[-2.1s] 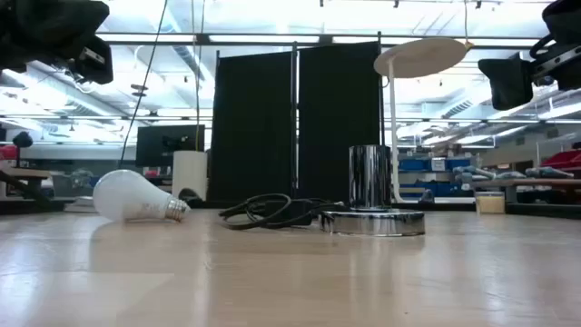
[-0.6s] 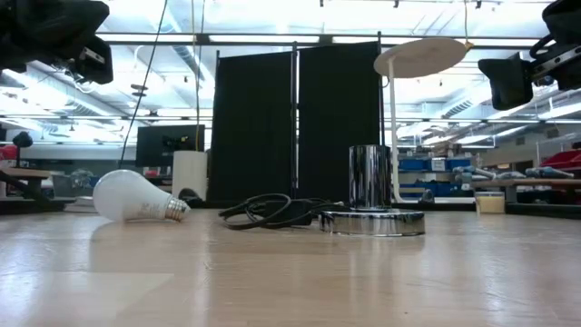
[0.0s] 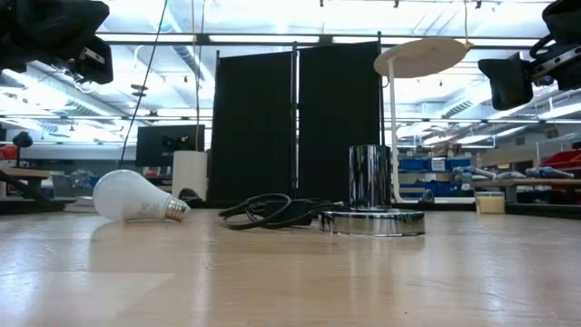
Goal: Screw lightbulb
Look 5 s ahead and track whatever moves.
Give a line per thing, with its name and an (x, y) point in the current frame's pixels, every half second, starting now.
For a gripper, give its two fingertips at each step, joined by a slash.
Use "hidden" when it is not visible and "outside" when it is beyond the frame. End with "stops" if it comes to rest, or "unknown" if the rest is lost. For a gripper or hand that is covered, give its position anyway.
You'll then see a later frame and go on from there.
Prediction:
robot's left gripper: (110, 21)/(108, 20) (110, 21)/(107, 19) (111, 20)/(108, 18) (116, 23)/(114, 21) (123, 31)/(122, 29) (151, 47)/(146, 37) (180, 53)/(180, 45) (165, 95)/(166, 89) (140, 141)/(138, 137) (132, 151)/(130, 147) (121, 164)/(117, 161)
robot's right gripper: (546, 24)/(479, 65) (546, 24)/(478, 65) (545, 24)/(478, 65) (546, 24)/(478, 65) outside/(479, 37) (477, 8)/(456, 45) (469, 9)/(444, 47) (420, 77)/(405, 94) (391, 125)/(371, 135) (381, 169)/(361, 174) (355, 180)/(337, 180)

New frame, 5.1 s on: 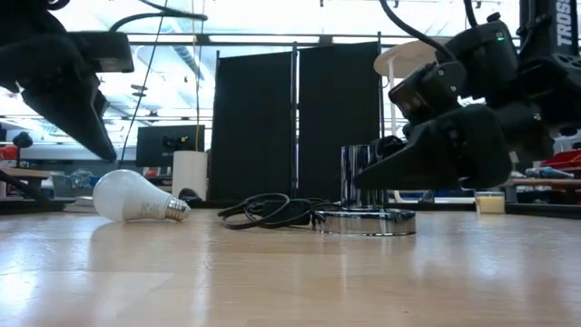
white light bulb: (138, 196) (138, 196) (138, 196) (138, 196) (144, 197) (150, 197) (155, 197) (157, 197) (159, 197) (163, 194) (179, 175)
robot's left gripper: (119, 167)/(116, 165) (92, 169)/(86, 166) (67, 196)/(58, 193) (77, 227)/(70, 222) (102, 204)/(89, 205) (119, 199)/(113, 195) (146, 191)/(142, 191) (166, 189)/(161, 185) (180, 220)/(176, 228) (187, 219)/(186, 225) (207, 205)/(210, 204)
robot's right gripper: (353, 180)/(335, 181) (352, 185)/(336, 185) (349, 190)/(336, 192) (348, 191)/(338, 196) (344, 192)/(337, 197) stops

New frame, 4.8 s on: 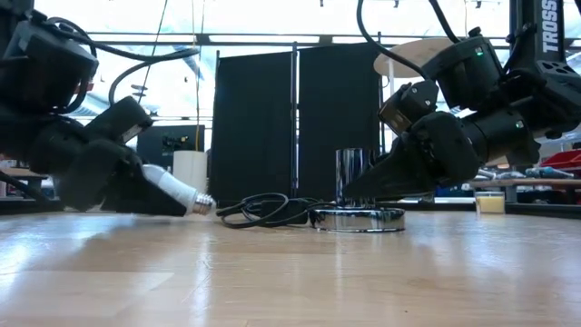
white light bulb: (165, 191) (201, 152) (240, 114) (281, 105) (321, 96) (336, 93) (341, 103) (344, 108) (347, 109) (347, 111) (345, 115)
robot's left gripper: (190, 214)/(192, 218) (231, 185)/(233, 180) (262, 133)/(268, 128) (315, 112)/(322, 97) (346, 129)/(352, 122) (358, 120)/(366, 109) (364, 130)/(373, 122) (368, 132)/(374, 128) (371, 137)/(377, 134) (370, 140)/(375, 137) (359, 146)/(366, 143)
robot's right gripper: (343, 190)/(336, 196) (339, 171)/(333, 180) (351, 124)/(344, 137) (369, 122)/(368, 139) (383, 106)/(378, 129) (368, 122)/(368, 138) (368, 126)/(367, 141) (367, 136)/(366, 149) (359, 147)/(357, 158) (370, 138)/(367, 148) (377, 148)/(373, 157)

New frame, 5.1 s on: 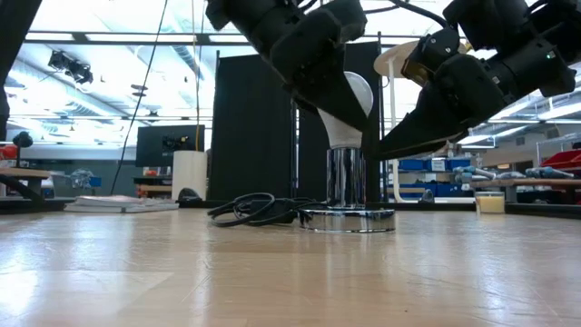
white light bulb: (345, 115) (343, 114) (341, 113) (344, 115) (344, 115) (344, 115) (344, 115) (344, 115) (344, 115) (336, 115) (327, 115)
chrome lamp base: (347, 194) (347, 194) (347, 194) (347, 194) (347, 194) (347, 194) (347, 194) (347, 194) (347, 194) (338, 194) (328, 194)
black coiled power cord: (259, 210) (259, 210) (259, 210) (259, 210) (259, 210) (259, 210) (259, 210) (258, 210) (256, 211) (233, 211) (230, 210)
robot's left gripper: (359, 140)/(366, 135) (349, 124)/(350, 116) (348, 117)/(350, 112) (362, 90)/(369, 83) (316, 93)/(313, 82) (264, 103)/(253, 103) (257, 158)/(255, 161) (247, 199)/(238, 193) (228, 240)/(221, 240) (177, 234)/(163, 234) (176, 215)/(163, 229)
robot's right gripper: (377, 148)/(373, 157) (382, 158)/(377, 168) (381, 181)/(375, 187) (384, 177)/(378, 184) (402, 168)/(393, 174) (421, 138)/(411, 149) (413, 115)/(405, 129) (402, 91)/(398, 105) (403, 93)/(398, 107) stops

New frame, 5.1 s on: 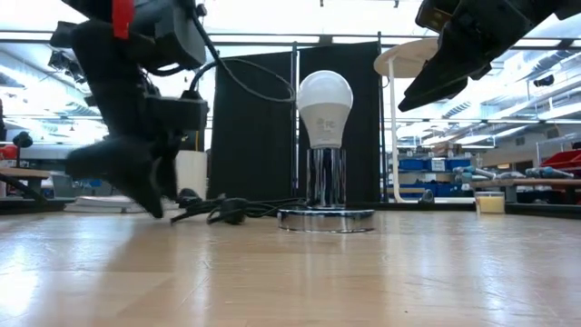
white light bulb: (325, 115) (324, 115) (324, 115) (326, 115) (328, 115) (336, 111) (340, 111) (342, 114) (342, 114) (344, 114) (358, 115)
chrome lamp base: (326, 194) (325, 194) (325, 194) (327, 194) (329, 194) (337, 192) (342, 192) (344, 194) (345, 194) (347, 194) (360, 193)
black coiled power cord: (231, 210) (233, 210) (233, 210) (235, 210) (238, 210) (244, 210) (248, 210) (250, 210) (251, 210) (252, 210) (268, 210)
robot's left gripper: (182, 205)/(170, 222) (218, 173)/(214, 184) (254, 151)/(260, 144) (286, 178)/(299, 172) (319, 196)/(339, 196) (340, 192)/(357, 194) (342, 202)/(360, 204) (349, 185)/(369, 184) (353, 172)/(374, 169) (359, 169)/(374, 167) (375, 173)/(391, 171)
robot's right gripper: (406, 96)/(400, 108) (408, 95)/(401, 108) (409, 96)/(401, 108) (401, 63)/(390, 77) (390, 58)/(378, 72) (395, 58)/(383, 72) (395, 57)/(383, 72) (396, 58)/(384, 73) (398, 59)/(385, 74) (398, 59)/(386, 74) (405, 41)/(385, 57)

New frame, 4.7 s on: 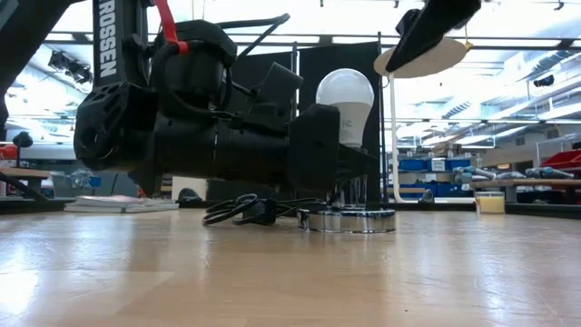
white light bulb: (345, 114) (366, 115) (387, 117) (399, 117) (399, 114) (399, 113) (399, 111) (398, 111) (389, 113) (381, 111) (380, 110)
chrome lamp base: (348, 193) (369, 193) (390, 193) (404, 191) (405, 187) (406, 186) (407, 185) (406, 184) (393, 185) (384, 182) (387, 180)
black coiled power cord: (253, 210) (277, 210) (301, 210) (316, 210) (317, 210) (319, 210) (320, 210) (319, 210) (306, 209) (296, 209) (299, 209)
robot's left gripper: (358, 170)/(375, 169) (397, 172)/(414, 172) (407, 168)/(423, 167) (409, 168)/(425, 167) (411, 163)/(427, 160) (412, 163)/(428, 160) (413, 163)/(429, 160) (411, 164)/(427, 160) (394, 161)/(414, 161) (381, 154)/(404, 153) (390, 156)/(413, 154)
robot's right gripper: (401, 55)/(387, 70) (417, 47)/(391, 61) (425, 60)/(383, 75) (410, 83)/(369, 95) (414, 102)/(371, 109) (422, 121)/(372, 126) (414, 135)/(380, 138) (410, 134)/(381, 138) (381, 132)/(374, 139) (363, 132)/(371, 139) (370, 120)/(363, 134)

